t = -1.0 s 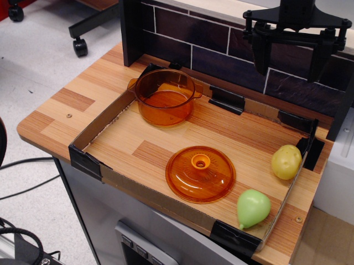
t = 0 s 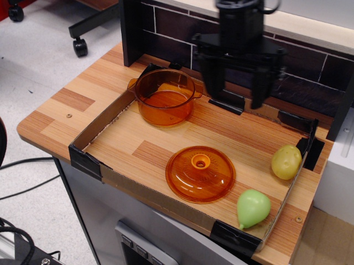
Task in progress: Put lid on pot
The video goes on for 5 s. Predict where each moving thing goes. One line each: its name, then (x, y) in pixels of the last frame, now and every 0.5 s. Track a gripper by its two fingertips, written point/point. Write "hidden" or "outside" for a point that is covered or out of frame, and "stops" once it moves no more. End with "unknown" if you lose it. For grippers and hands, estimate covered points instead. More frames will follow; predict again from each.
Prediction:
orange transparent lid: (200, 173) (200, 173) (200, 173) (200, 173) (200, 173) (196, 167) (198, 139) (200, 111) (179, 98) (165, 89) (168, 84)
black robot gripper: (215, 97)/(256, 108) (184, 114)/(222, 129) (177, 138)/(214, 155) (177, 150)/(213, 167) (178, 150)/(213, 167) (184, 155)/(203, 165) (185, 127)/(206, 134) (186, 98)/(208, 104) (168, 87)/(188, 91) (155, 80)/(174, 83) (158, 74)/(176, 78)

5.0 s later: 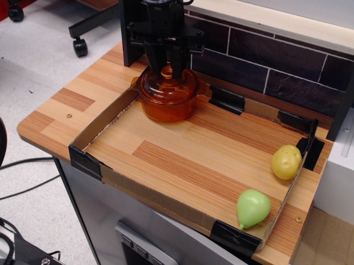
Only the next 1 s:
black robot gripper: (158, 74)/(176, 78) (153, 72)/(179, 78) (146, 53)/(182, 59)

